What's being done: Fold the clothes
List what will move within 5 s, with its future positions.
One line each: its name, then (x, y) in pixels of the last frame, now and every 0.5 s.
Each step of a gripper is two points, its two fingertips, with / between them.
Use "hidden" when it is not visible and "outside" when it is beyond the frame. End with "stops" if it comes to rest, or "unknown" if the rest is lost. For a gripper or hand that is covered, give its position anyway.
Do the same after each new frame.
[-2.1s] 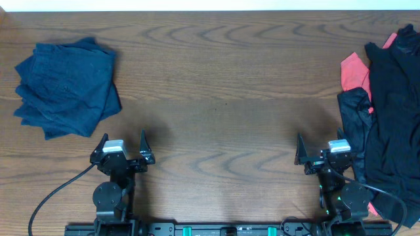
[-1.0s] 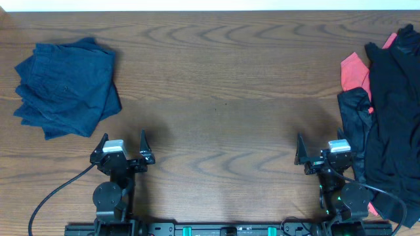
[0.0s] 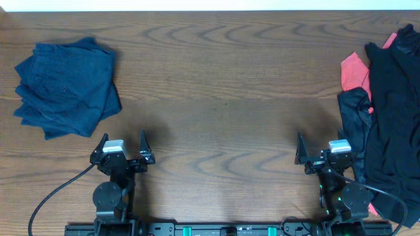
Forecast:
black t-shirt: (396, 131) (396, 131) (396, 131) (396, 131) (395, 130) (395, 129) (390, 127) (329, 117) (267, 106) (264, 109) (264, 109)
robot's left gripper: (106, 136)/(141, 132) (106, 137)/(140, 132) (100, 135)/(136, 129) (103, 134)/(140, 130) (105, 134)/(141, 130) (105, 134)/(141, 130) (105, 134)/(141, 130) (105, 134)/(141, 130) (105, 134)/(141, 130) (105, 134)/(141, 130) (124, 125)/(157, 121)
robot's right gripper: (299, 133)/(336, 128) (300, 132)/(336, 128) (309, 124)/(347, 123) (308, 118)/(345, 119) (373, 138)/(405, 162) (387, 154)/(402, 171) (398, 148)/(398, 148) (385, 69)/(385, 69) (266, 71)/(266, 71) (241, 83)/(266, 70) (341, 104)/(344, 105)

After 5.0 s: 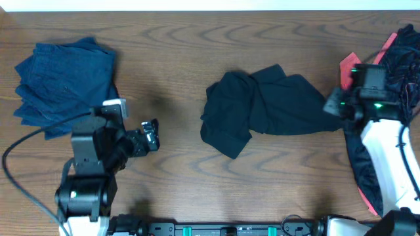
black t-shirt: (264, 109) (264, 109) (264, 109) (264, 109) (264, 109) (264, 109) (257, 108) (253, 108) (250, 109) (247, 111) (244, 112)
pink garment: (370, 93) (370, 93) (375, 93) (385, 98) stops
dark patterned garment: (384, 118) (385, 117) (391, 115) (402, 111) stops
robot's left gripper: (122, 126)/(155, 122) (154, 128)/(180, 122) (177, 126)/(203, 125) (184, 129)/(210, 130) (190, 131)/(216, 134) (208, 129)/(213, 130) (177, 116)/(177, 116) (164, 114)/(164, 114) (162, 113)/(162, 113) (140, 96)/(141, 96) (124, 99)/(124, 99)
robot's right gripper: (334, 101)/(341, 105) (354, 127)/(354, 127) (380, 137)/(380, 137) (379, 122)/(383, 128) (345, 95)/(351, 101) (322, 98)/(330, 102) (318, 107)/(328, 109) (319, 121)/(333, 125) (326, 117)/(326, 117) (359, 92)/(359, 92) (392, 82)/(392, 82)

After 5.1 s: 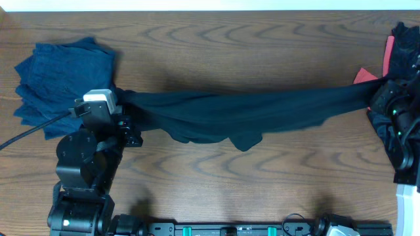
black t-shirt: (243, 113) (251, 101) (257, 96) (259, 96) (259, 96) (259, 96) (259, 96) (259, 96) (260, 96) (260, 97) (258, 99)
robot's left gripper: (122, 99)/(123, 99) (137, 69)/(138, 69) (136, 90)/(167, 88) (162, 109)/(189, 106) (191, 116)/(215, 114) (208, 116)/(227, 113) (208, 113)/(224, 109) (214, 113)/(215, 113) (199, 97)/(200, 97) (173, 86)/(173, 86) (151, 66)/(151, 65)
robot's right gripper: (396, 81)/(396, 81) (375, 72)/(375, 72) (363, 77)/(363, 77) (363, 79)/(363, 79) (362, 81)/(362, 81) (362, 81)/(362, 81) (362, 81)/(362, 81) (362, 81)/(362, 81) (362, 81)/(362, 81) (358, 84)/(358, 84) (372, 71)/(372, 71)

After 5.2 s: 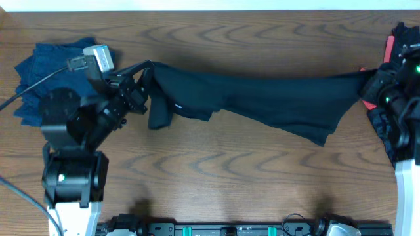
black t-shirt: (257, 100) (257, 101) (254, 82) (295, 46) (310, 64) (309, 64) (307, 67) (309, 91) (310, 96) stops
robot's left gripper: (146, 62)/(147, 62) (145, 70)/(145, 70) (159, 26)/(160, 26) outside (176, 42)/(176, 42) (202, 56)/(218, 60) (208, 63)/(224, 67) (230, 79)/(247, 84) (246, 80)/(263, 84) (247, 85)/(264, 84) (252, 86)/(267, 82)
robot's right gripper: (379, 75)/(379, 75) (383, 69)/(383, 69) (373, 21)/(373, 21) outside (377, 46)/(377, 46) (366, 54)/(366, 54) (365, 50)/(365, 50) (384, 80)/(384, 80) (383, 84)/(383, 84) stops

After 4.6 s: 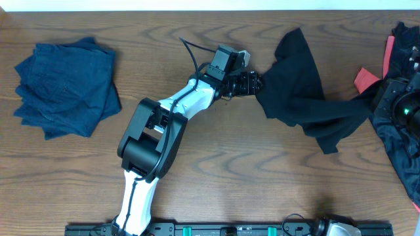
black t-shirt: (310, 96) (310, 96) (310, 96) (310, 96) (310, 96) (310, 96) (305, 99) (276, 92) (251, 88) (251, 94) (243, 68)
robot's left gripper: (247, 85)/(264, 84) (254, 87)/(269, 82) (257, 92)/(273, 86) (260, 86)/(275, 80) (261, 85)/(271, 81) (261, 88)/(265, 86) (254, 89)/(254, 89) (183, 41)/(184, 41) (125, 64)/(126, 64) (124, 58)/(125, 58) (146, 10)/(147, 10)
robot's right gripper: (383, 84)/(383, 84) (383, 84)/(383, 84) (383, 84)/(383, 84) (383, 85)/(383, 85) (383, 85)/(383, 85) (383, 85)/(383, 85) (385, 85)/(385, 85) (378, 76)/(378, 76) (389, 73)/(389, 73) (397, 64)/(397, 64) (356, 9)/(356, 9)

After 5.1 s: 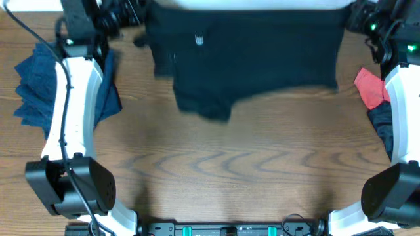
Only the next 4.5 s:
black t-shirt: (240, 54) (233, 41) (244, 87) (240, 106) (239, 100) (239, 95) stops
robot's left gripper: outside (145, 40)/(145, 40) (165, 128)/(165, 128) (171, 168)/(171, 168) (169, 142)/(169, 142) (167, 118)/(168, 118) (166, 106)/(167, 106) (156, 110)/(176, 103) (160, 126)/(177, 119) (153, 120)/(172, 115)
robot's right gripper: outside (359, 41)/(359, 41) (339, 107)/(339, 107) (334, 145)/(334, 145) (333, 129)/(333, 129) (330, 112)/(330, 112) (332, 102)/(332, 102) (323, 96)/(334, 99) (318, 114)/(329, 118) (312, 131)/(324, 135)

